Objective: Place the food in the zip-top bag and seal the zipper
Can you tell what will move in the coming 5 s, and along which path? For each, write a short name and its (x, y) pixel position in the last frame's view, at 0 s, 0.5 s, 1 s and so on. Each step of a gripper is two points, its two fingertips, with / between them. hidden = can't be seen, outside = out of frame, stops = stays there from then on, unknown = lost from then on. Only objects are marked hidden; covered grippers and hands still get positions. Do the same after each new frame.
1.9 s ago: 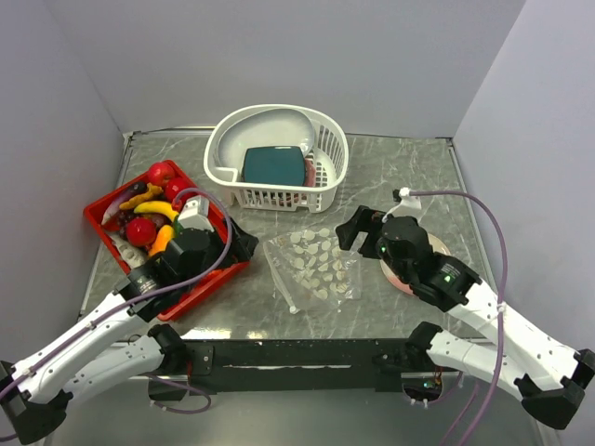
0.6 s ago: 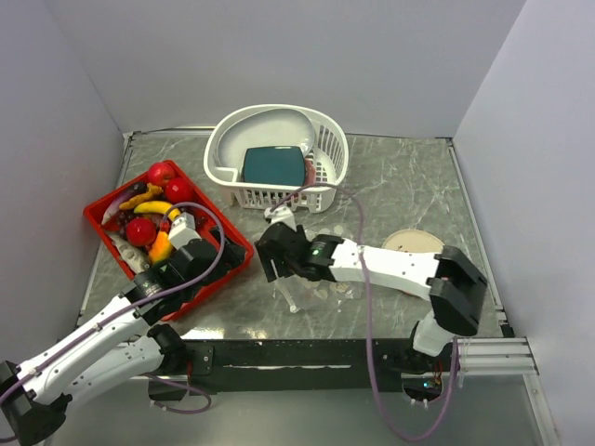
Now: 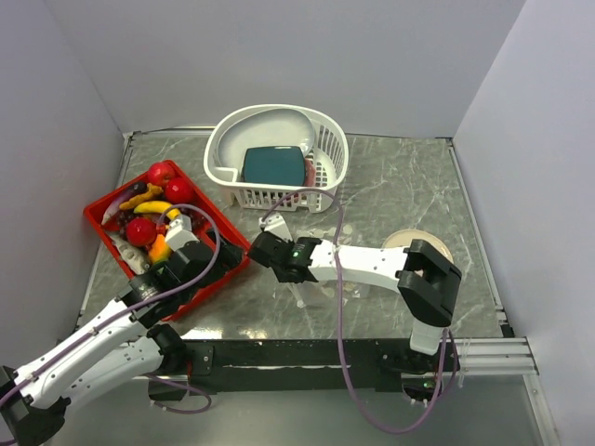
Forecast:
clear zip-top bag: (319, 266) (321, 254) (322, 262) (322, 263) (320, 262) (318, 263) (318, 262) (316, 249) (321, 242) stops
green cucumber: hidden (187, 247) (187, 247) (187, 247) (189, 233) (216, 216) (268, 215) (289, 232) (301, 242) (305, 241) (308, 243)
robot's left gripper: (217, 265)/(241, 249) (224, 263)/(248, 248) (170, 247)/(191, 221) (176, 244)/(189, 232) (171, 227)/(180, 218) (211, 205)/(218, 197) (261, 208)/(267, 201) (282, 226)/(289, 220) (287, 244)/(308, 231) (282, 234)/(294, 229) (270, 235)/(287, 229)
robot's right gripper: (287, 269)/(290, 267) (304, 243)/(304, 243) (308, 249)/(308, 249) (309, 250)/(309, 250) (307, 249)/(307, 249) (302, 253)/(302, 253) (299, 247)/(299, 247) (306, 233)/(306, 233) (311, 226)/(311, 226) stops

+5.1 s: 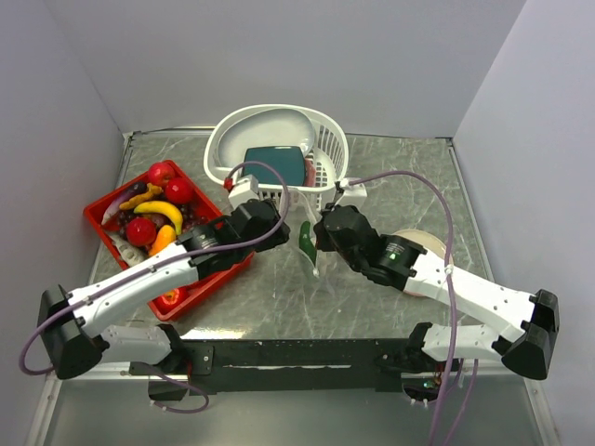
clear zip-top bag: (321, 239) (308, 224) (349, 229) (324, 248) (313, 248) (309, 248) (307, 248) stops
green cucumber: (309, 243) (284, 237) hidden (329, 255) (330, 257) (326, 257) (322, 257) (321, 259) stops
round red fruit: (140, 231) (140, 231) (140, 231) (140, 231) (140, 231) hidden (142, 232) (168, 223) (209, 210) (256, 217) (286, 235)
robot's left gripper: (272, 234)/(288, 229) (313, 207)/(313, 207) (311, 236)/(311, 236) (283, 243)/(300, 240) (186, 221)/(205, 202) (139, 239)/(155, 210) (131, 247)/(144, 219) (135, 241)/(146, 219) (176, 218)/(193, 199) (260, 218)/(278, 208) (269, 235)/(288, 225)
robot's right gripper: (316, 227)/(316, 227) (334, 212)/(334, 212) (355, 198)/(355, 198) (323, 234)/(323, 234) (308, 236)/(308, 236) (308, 235)/(308, 235) (309, 238)/(309, 238) (309, 237)/(309, 237) (302, 239)/(302, 239) (290, 233)/(290, 233) (303, 226)/(303, 226)

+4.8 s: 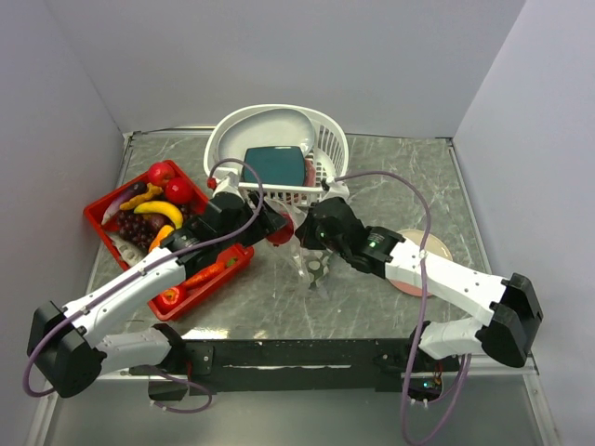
clear zip-top bag: (303, 249) (304, 248) (310, 240) (313, 240) (313, 242) (313, 244) (313, 244) (312, 245) (309, 246) (311, 245) (315, 246)
green cucumber: (315, 260) (319, 259) (325, 256) (328, 254) (329, 255) (329, 256) (329, 256) (329, 257) (327, 259) (328, 258) (331, 257)
round red fruit: (280, 230) (296, 243) (311, 243) (316, 242) stops
round red fruit: (178, 190) (178, 190) hidden (178, 190) (178, 190) (178, 190) (178, 190) hidden (255, 194) (292, 221) (308, 241)
robot's left gripper: (267, 231)/(286, 221) (275, 239)/(301, 228) (262, 220)/(289, 208) (163, 195)/(186, 171) (164, 195)/(184, 176) (166, 196)/(187, 177) (170, 193)/(183, 182) (161, 187)/(176, 174) (221, 189)/(239, 180) (282, 216)/(300, 212) (294, 240)/(312, 236)
robot's right gripper: (297, 232)/(297, 232) (304, 222)/(304, 222) (317, 221)/(317, 221) (323, 227)/(323, 227) (327, 230)/(327, 230) (325, 230)/(325, 230) (324, 231)/(324, 231) (322, 231)/(322, 231) (315, 232)/(315, 232) (313, 227)/(313, 227) (317, 222)/(317, 222)

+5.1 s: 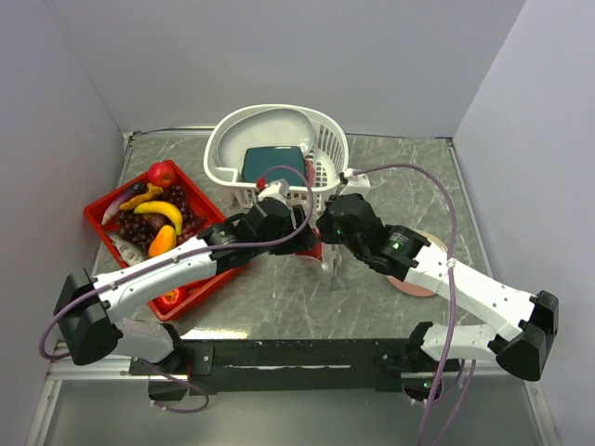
round red fruit: (318, 245) (321, 238) (325, 234) (320, 243) (317, 246) (317, 246) (318, 246) (317, 245) (316, 244) (318, 241) (321, 240)
round red fruit: (310, 243) (317, 247) (324, 253) (322, 265) (321, 268) (321, 267) (321, 266) (318, 265) (316, 263) (319, 258) (326, 258)
red apple: (162, 175) (162, 175) hidden (162, 175) (162, 175) (161, 174) (182, 179) (241, 197) (288, 224) (302, 245) (305, 253)
robot's left gripper: (295, 243)/(316, 240) (295, 229)/(323, 225) (197, 178)/(224, 161) (150, 169)/(175, 152) (144, 178)/(170, 164) (149, 183)/(170, 172) (141, 172)/(164, 160) (211, 183)/(237, 175) (274, 229)/(298, 227) (283, 234)/(312, 231) (212, 204)/(239, 188)
robot's right gripper: (318, 222)/(318, 222) (327, 219)/(327, 219) (339, 217)/(339, 217) (334, 231)/(334, 231) (333, 232)/(333, 232) (333, 231)/(333, 231) (333, 231)/(333, 231) (329, 232)/(329, 232) (327, 230)/(327, 230) (328, 226)/(328, 226) (331, 225)/(331, 225)

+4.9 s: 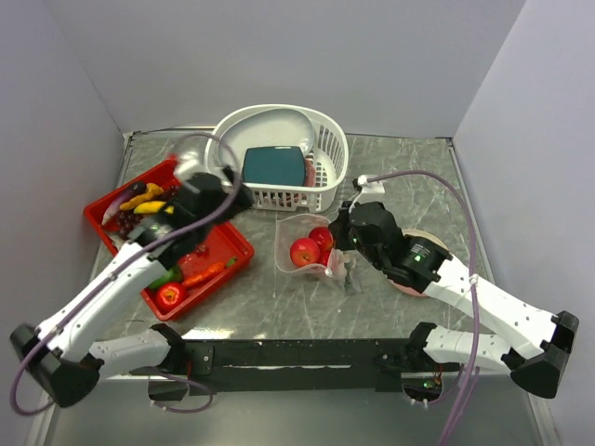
yellow banana: (161, 212) (161, 212) (161, 212) (161, 212) (161, 212) (161, 212) (161, 214) (173, 209) (220, 215) (262, 238) (279, 257)
robot's left gripper: (221, 206)/(250, 192) (157, 229)/(175, 210) (160, 216)/(175, 201) (161, 217)/(171, 206) (156, 222)/(168, 207) (163, 221)/(176, 208) (165, 218)/(173, 209) (167, 214)/(174, 205) (244, 216)/(253, 213) (261, 250)/(267, 249) (275, 260)/(282, 257)

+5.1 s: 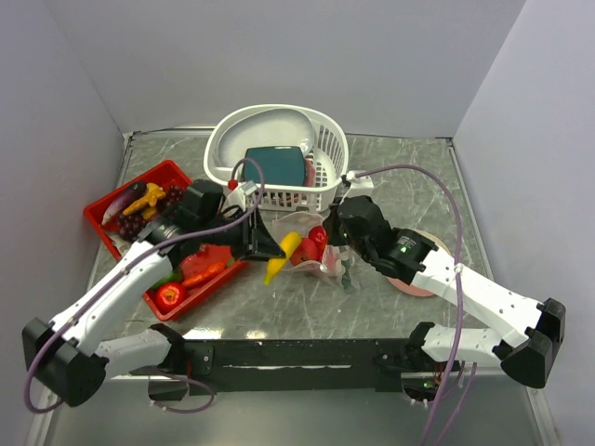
yellow banana: (282, 256) (296, 241) (309, 247) (323, 253) stops
robot's left gripper: (278, 258)/(284, 255) (294, 241)/(303, 238) (304, 244)/(319, 244) (293, 237)/(316, 236) (208, 234)/(229, 220) (157, 249)/(179, 227) (154, 256)/(177, 235) (155, 252)/(174, 237) (160, 241)/(177, 228) (147, 251)/(171, 232) (149, 253)/(168, 239)
robot's right gripper: (324, 223)/(324, 223) (324, 225)/(324, 225) (324, 227)/(324, 227) (327, 227)/(327, 227) (327, 228)/(327, 228) (324, 234)/(324, 234) stops

